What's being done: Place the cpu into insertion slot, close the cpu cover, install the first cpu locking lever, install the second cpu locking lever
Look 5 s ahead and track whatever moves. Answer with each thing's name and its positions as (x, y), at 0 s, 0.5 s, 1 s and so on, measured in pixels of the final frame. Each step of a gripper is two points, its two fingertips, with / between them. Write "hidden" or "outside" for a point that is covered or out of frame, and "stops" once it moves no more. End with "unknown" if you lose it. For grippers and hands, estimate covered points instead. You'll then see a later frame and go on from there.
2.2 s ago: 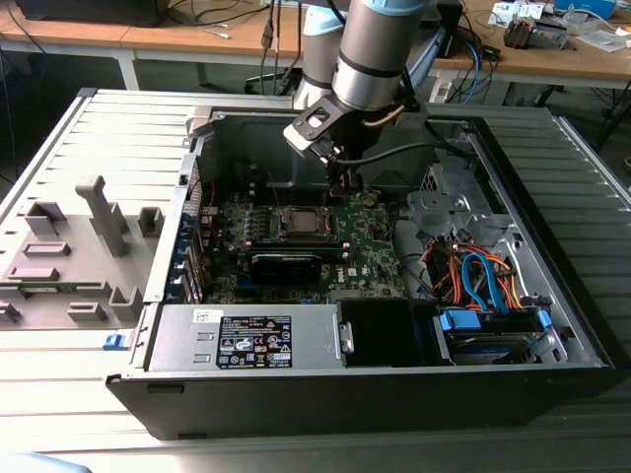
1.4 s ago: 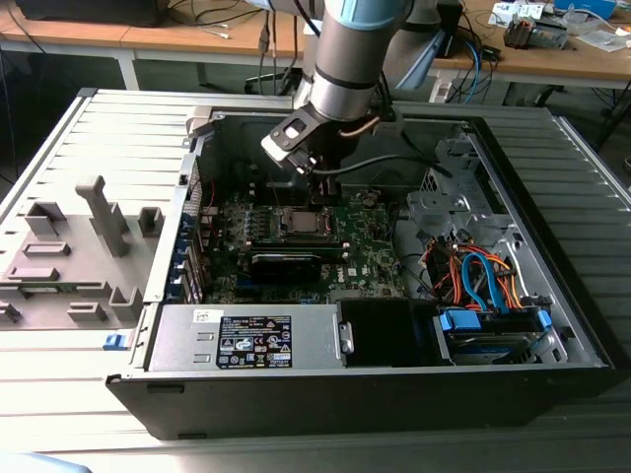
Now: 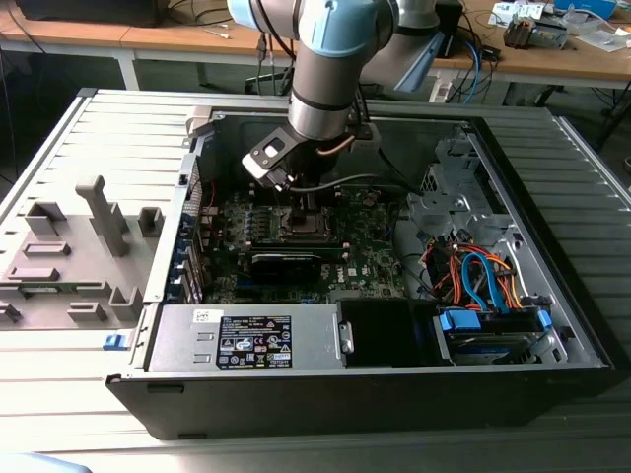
gripper: (298, 223)/(298, 223) (296, 223)/(296, 223) (294, 219)/(294, 218) (291, 221)/(291, 221) (291, 222)/(291, 222) (293, 218)/(293, 218) (302, 216)/(302, 216) (309, 214)/(309, 214) (309, 208)/(309, 208) stops

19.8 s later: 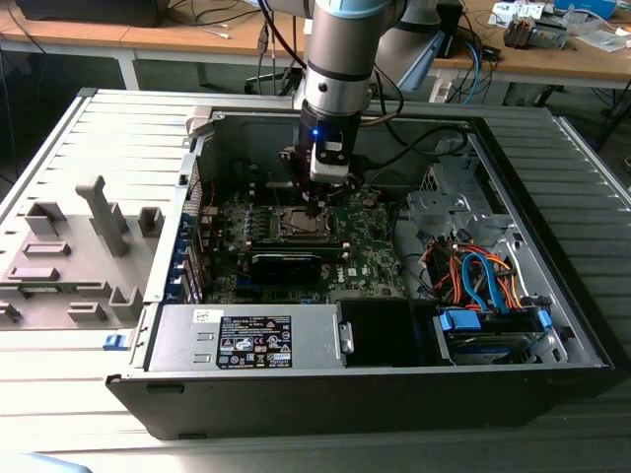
gripper: (314, 215)/(314, 215) (314, 215)/(314, 215) (315, 215)/(314, 215) (315, 215)/(314, 215) (315, 215)/(315, 215) (315, 216)/(315, 215) (315, 216)/(315, 216) (315, 216)/(315, 216) (315, 213)/(315, 213) (315, 204)/(315, 204) (314, 197)/(314, 197)

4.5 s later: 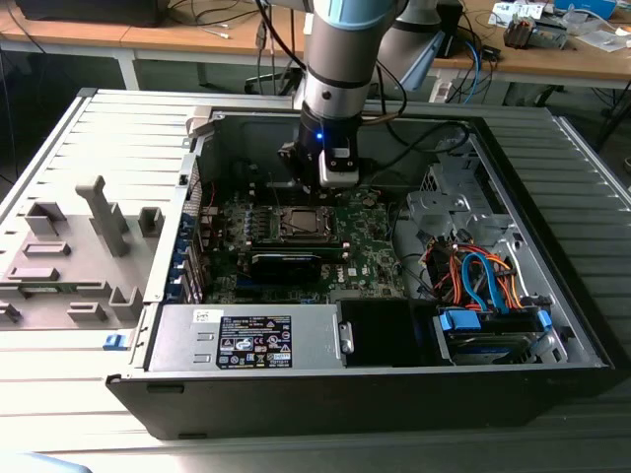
gripper: (315, 204)/(315, 204) (314, 197)/(314, 197) (314, 188)/(314, 188) (313, 188)/(313, 188) (312, 190)/(311, 190) (312, 200)/(311, 200) (312, 205)/(311, 205) stops

